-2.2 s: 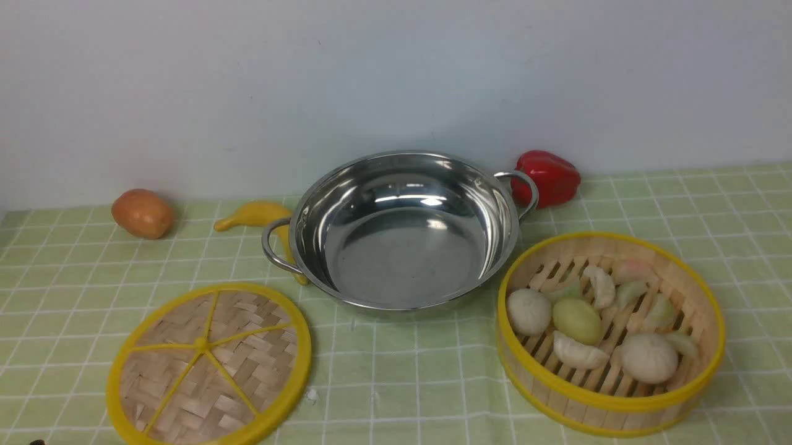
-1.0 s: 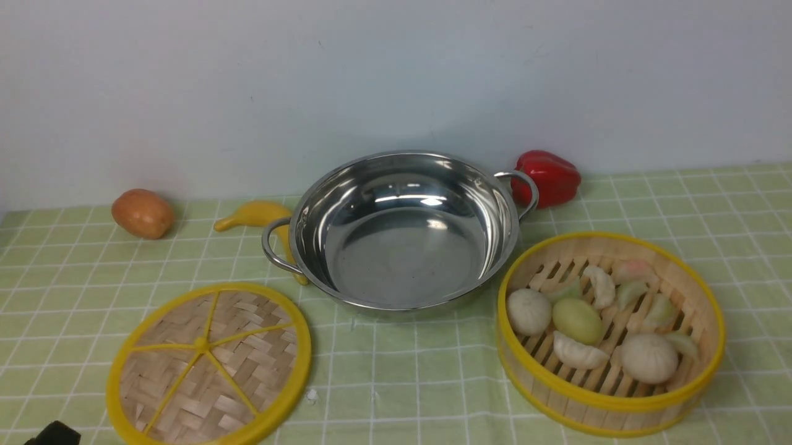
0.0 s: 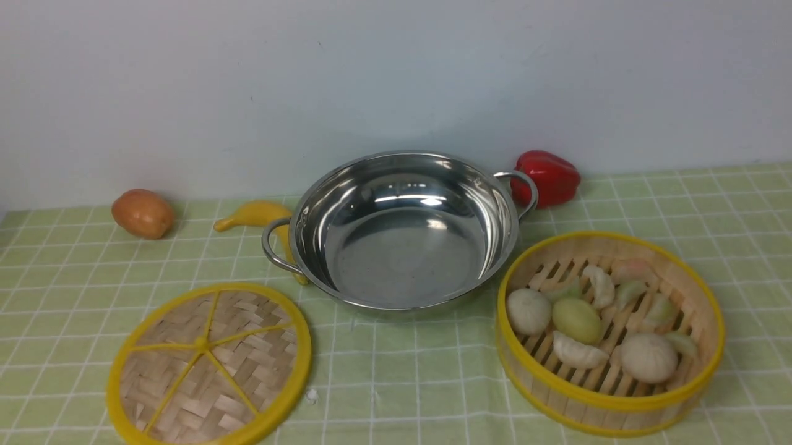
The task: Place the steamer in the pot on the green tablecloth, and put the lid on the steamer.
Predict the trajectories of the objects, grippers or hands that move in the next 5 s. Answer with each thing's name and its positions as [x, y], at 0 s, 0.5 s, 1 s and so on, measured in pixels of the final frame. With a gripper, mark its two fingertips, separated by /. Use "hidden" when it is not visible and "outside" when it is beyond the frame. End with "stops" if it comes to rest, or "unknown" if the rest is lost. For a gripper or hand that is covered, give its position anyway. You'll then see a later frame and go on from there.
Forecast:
bamboo steamer with dumplings: [610, 331] [610, 331] [610, 331] [612, 332] [616, 333] [617, 334] [630, 341] [642, 309] [505, 180] [409, 214] [395, 205]
steel pot with two handles: [403, 232] [403, 232] [403, 232] [403, 232] [403, 232] [403, 232] [403, 232] [403, 232] [403, 232] [397, 231] [386, 230]
robot's left gripper: outside [119, 435]/[148, 427] outside/[166, 440] stops
robot's right gripper: outside [791, 315]/outside [719, 288]/[744, 291] [688, 306]/[711, 305] [689, 288]/[712, 287] [705, 297]/[728, 295] [717, 326]/[723, 325] [768, 301]/[774, 300] [577, 139]/[582, 138] [481, 174]/[485, 173] [468, 167]/[473, 167]

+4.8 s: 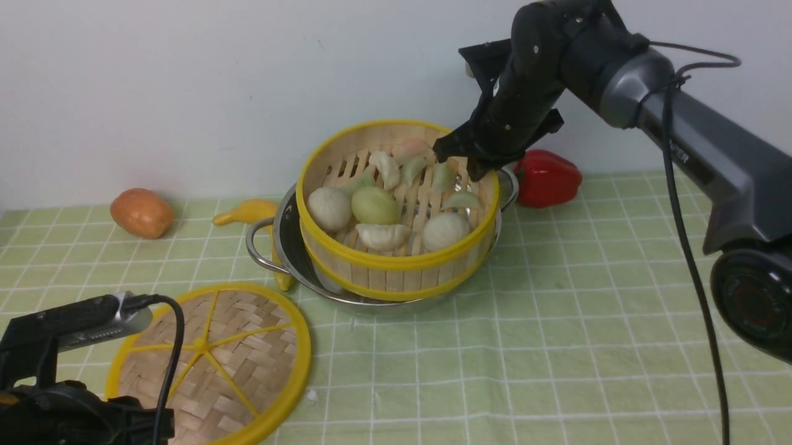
bamboo steamer with dumplings: [397, 210] [391, 197] [391, 219] [384, 232] stops
woven lid with yellow rim: [209, 366] [209, 366] [209, 366] [209, 366] [209, 366] [209, 366] [209, 366] [209, 366] [209, 366] [148, 363] [261, 145]
robot's left gripper: [136, 444]/[165, 437] [135, 444]/[164, 438] [134, 444]/[164, 438] [134, 444]/[163, 438] [130, 432]/[159, 426] [97, 336]/[128, 329] [193, 332]/[219, 331] [178, 343]/[204, 343] [194, 349]/[219, 349] [151, 332]/[165, 333] [262, 118]/[275, 123]
robot's right gripper: [472, 173]/[476, 172] [466, 163]/[470, 162] [462, 195]/[466, 194] [451, 213]/[456, 212] [435, 156]/[463, 151] outside [683, 35]/[732, 19] [780, 87]/outside [782, 87]/outside [788, 86]/outside outside

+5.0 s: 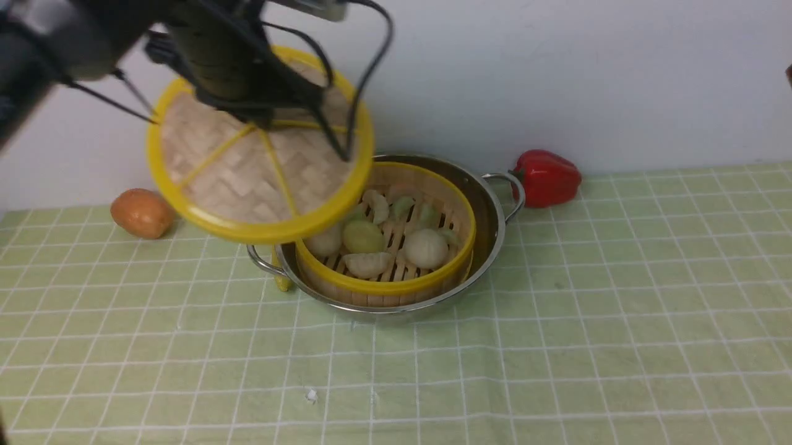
woven lid with yellow rim: [261, 145] [384, 197] [387, 195] [395, 177] [386, 191] [380, 201] [382, 208] [378, 215] [386, 221] stops
robot's left gripper: [262, 118]/[275, 123] [386, 169]/[397, 174] [386, 169]/[397, 174] [392, 146]/[404, 150] [375, 160]/[387, 165] [378, 184]/[389, 189] [385, 182]/[396, 187] [379, 176]/[390, 181] [393, 191]/[403, 196] [387, 189]/[398, 195] [382, 178]/[393, 183]

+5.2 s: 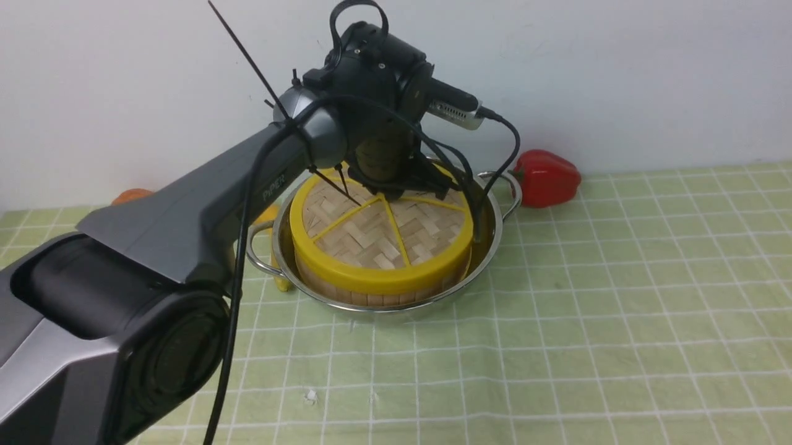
robot's left gripper: [384, 191]/[395, 196] [383, 190]/[395, 195] [351, 142]/[406, 170] outside [86, 19]/[86, 19] [167, 353]/[167, 353] [151, 342]/[154, 343] outside outside outside/[1, 441] outside/[4, 440]

